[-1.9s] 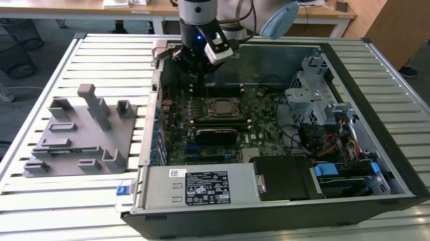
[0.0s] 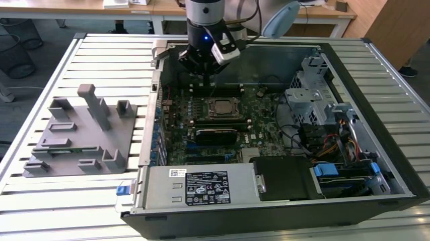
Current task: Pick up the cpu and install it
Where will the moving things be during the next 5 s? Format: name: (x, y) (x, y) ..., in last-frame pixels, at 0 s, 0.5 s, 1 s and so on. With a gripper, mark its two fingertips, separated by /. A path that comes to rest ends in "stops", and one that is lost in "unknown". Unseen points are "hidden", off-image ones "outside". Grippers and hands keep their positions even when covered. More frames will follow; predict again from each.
gripper: (205, 87)/(205, 87) (207, 87)/(207, 87) (208, 86)/(207, 86) (208, 88)/(208, 88) (211, 89)/(211, 89) (214, 90)/(213, 90) (214, 91)/(214, 91) (216, 92)/(216, 92) (218, 92)/(218, 92) stops

